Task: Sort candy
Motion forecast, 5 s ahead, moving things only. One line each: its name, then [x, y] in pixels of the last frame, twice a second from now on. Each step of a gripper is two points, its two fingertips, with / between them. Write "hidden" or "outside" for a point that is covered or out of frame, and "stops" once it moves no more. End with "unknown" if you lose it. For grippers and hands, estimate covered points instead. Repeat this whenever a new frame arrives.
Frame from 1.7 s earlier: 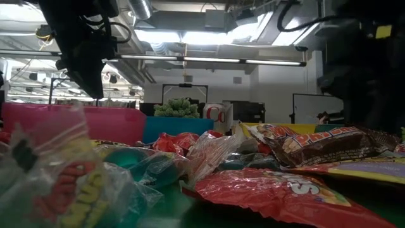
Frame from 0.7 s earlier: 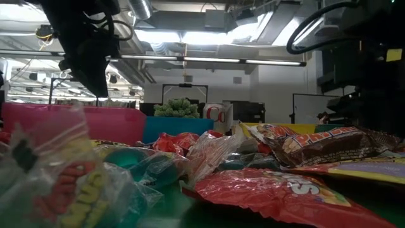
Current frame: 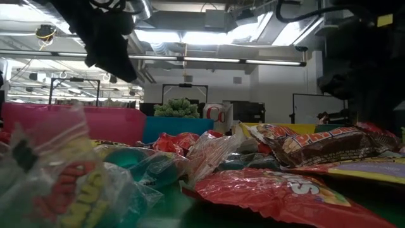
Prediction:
red candy bar: [375, 130] hidden hidden hidden hidden hidden hidden [214, 27] [202, 21] [196, 23] [197, 25]
robot's left gripper: [132, 81]/[135, 78] [146, 72]/[150, 68] [158, 87]/[161, 83] [159, 87]/[162, 83] [159, 86]/[162, 82] [168, 74]/[171, 68] [186, 25]/[185, 18] [193, 20]/[194, 7] [194, 17]/[197, 3] [195, 17]/[197, 7] [194, 20]/[194, 17]
robot's right gripper: [361, 126]/[361, 126] [357, 118]/[357, 118] [374, 118]/[366, 119] [391, 146]/[354, 144] [378, 166]/[360, 163] [359, 130]/[348, 129] [267, 77]/[264, 77] [224, 49]/[223, 51] [207, 37]/[207, 39] [200, 42]/[201, 44] [200, 43]/[201, 45]

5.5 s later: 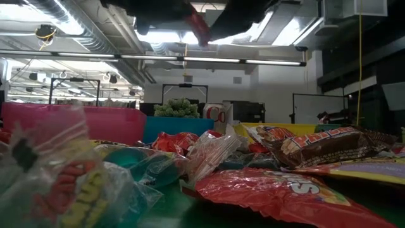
red candy bar: [198, 26] [149, 55] [100, 85] hidden hidden hidden hidden hidden hidden hidden hidden
red candy bar: hidden hidden hidden hidden hidden hidden hidden hidden hidden [277, 112] [226, 63]
robot's left gripper: [191, 13]/[192, 12] [143, 39]/[143, 38] [92, 78]/[93, 78] [93, 83]/[97, 83] [95, 89]/[99, 90] [95, 90]/[99, 91] [95, 90]/[99, 91] [97, 90]/[101, 90] [101, 89]/[105, 89] [137, 61]/[137, 57] [151, 5]/outside
robot's right gripper: [208, 31]/[209, 36] [265, 45]/[258, 50] [294, 88]/[284, 88] [312, 119]/[300, 117] [312, 142]/[301, 138] [298, 139]/[289, 132] [297, 144]/[287, 136] [302, 156]/[293, 149] [305, 148]/[302, 146] [302, 126]/[298, 125] [225, 62]/[223, 62]

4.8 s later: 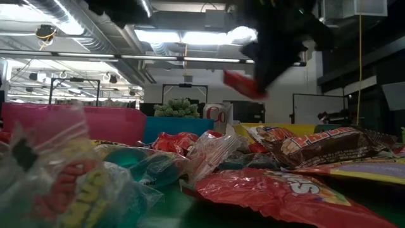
red candy bar: [244, 85] [199, 30] [201, 25] [201, 26] [202, 26] [202, 27] [163, 54] [103, 89] [96, 111] hidden hidden
robot's left gripper: [151, 21]/[147, 15] outside [190, 9]/[186, 11] [194, 15]/[191, 16] [193, 16]/[192, 16] [192, 17]/[191, 17] [163, 37]/[163, 37] [101, 78]/[101, 78] [95, 83]/[98, 84] [57, 84]/[63, 75] [27, 63]/[38, 48]
robot's right gripper: [255, 89]/[251, 89] [206, 36]/[204, 38] [209, 29]/[206, 31] [210, 29]/[207, 32] [211, 32]/[208, 34] [213, 30]/[205, 37] [239, 37]/[229, 42] [248, 44]/[237, 48] [248, 44]/[237, 49] [249, 45]/[238, 49] [253, 48]/[242, 53]

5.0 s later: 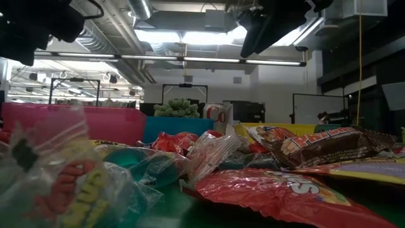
red candy bar: [4, 138] [4, 138] [4, 138] hidden hidden [51, 52] [132, 44] [108, 79] hidden hidden hidden
robot's left gripper: [27, 63]/[38, 48] outside outside outside outside [36, 55]/[37, 50] [133, 51]/[133, 47] [108, 87]/[108, 87] [105, 90]/[110, 90] [108, 89]/[114, 88] [109, 89]/[114, 88]
robot's right gripper: [253, 48]/[242, 53] [254, 49]/[243, 54] [257, 51]/[246, 56] [260, 53]/[249, 57] [265, 56]/[253, 61] [266, 57]/[254, 61] [255, 50]/[245, 55] [251, 47]/[243, 53] [226, 48]/[219, 56] [209, 107]/[207, 102] [202, 143]/[202, 131]

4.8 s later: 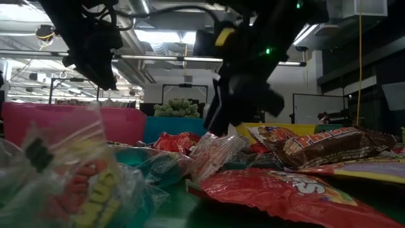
yellow and red candy packet: [267, 137] [250, 135] [232, 134] [217, 127] [211, 99] [202, 90] hidden hidden hidden hidden hidden
robot's left gripper: [109, 89]/[114, 88] [109, 89]/[114, 88] [109, 89]/[115, 88] [110, 88]/[116, 87] [111, 88]/[116, 87] [114, 86]/[119, 85] [131, 70]/[134, 63] [122, 31]/[117, 12] [129, 44]/[109, 28] [104, 121]/[75, 124] [102, 141]/[79, 150]
robot's right gripper: [206, 132]/[204, 122] [202, 147]/[201, 137] [202, 143]/[202, 142] [206, 117]/[206, 117] [204, 72]/[204, 72] [193, 81]/[193, 81] [188, 88]/[188, 88] [194, 90]/[193, 89] [235, 74]/[230, 75] [266, 60]/[258, 65] [270, 57]/[261, 63]

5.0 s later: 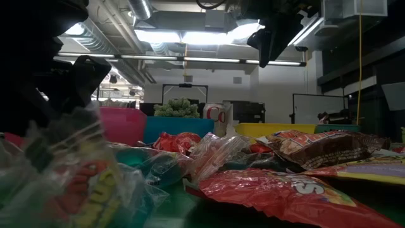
yellow candy packet: [106, 147] [109, 147] [111, 148] [126, 146] [139, 136] [160, 107] [174, 93] [184, 87] [190, 85] [184, 96] hidden
robot's left gripper: [102, 141]/[79, 150] [108, 133]/[88, 142] [107, 143]/[90, 154] [108, 155]/[97, 162] [107, 155]/[107, 155] [132, 117]/[132, 117] [191, 77]/[191, 77] [213, 82]/[213, 82] [179, 88]/[179, 88] [175, 93]/[175, 93] [173, 94]/[177, 93]
robot's right gripper: [270, 57]/[261, 63] [270, 57]/[261, 63] [270, 57]/[261, 63] [270, 57]/[261, 63] [282, 57]/[272, 64] [337, 34]/[317, 45] [386, 33]/[359, 48] outside/[373, 63] [381, 37]/[354, 56] [343, 67]/[341, 82] [321, 114]/[325, 121]

